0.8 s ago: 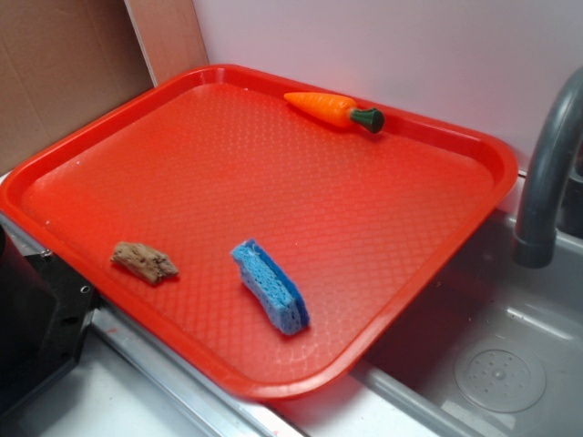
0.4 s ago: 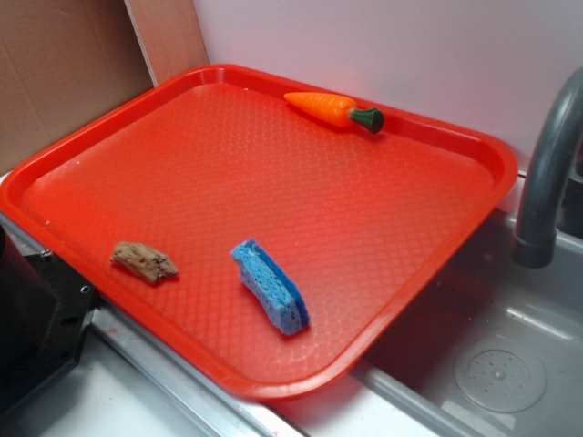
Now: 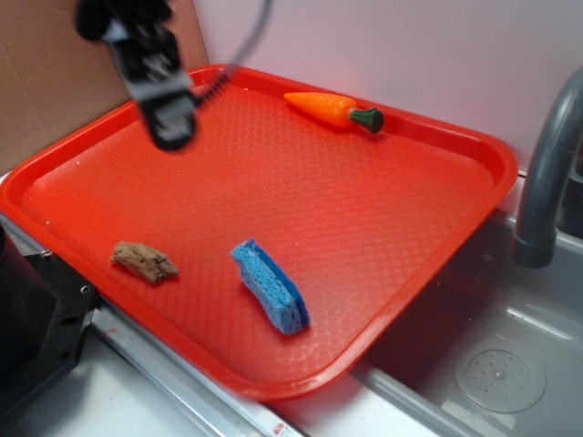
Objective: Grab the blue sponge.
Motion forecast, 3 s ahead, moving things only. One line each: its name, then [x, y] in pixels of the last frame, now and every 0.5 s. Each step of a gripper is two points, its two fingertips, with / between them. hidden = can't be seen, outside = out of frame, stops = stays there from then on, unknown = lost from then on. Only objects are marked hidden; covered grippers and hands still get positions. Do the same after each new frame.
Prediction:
blue sponge: [271, 287] [271, 287] [271, 287] [271, 287] [262, 285] [213, 187] [134, 51]
robot's right gripper: [145, 76]/[171, 118] [245, 152]/[219, 218] [272, 181]/[202, 227] [296, 256]/[215, 290] [310, 289]/[260, 312] [242, 213]/[206, 236] [126, 43]/[109, 69]

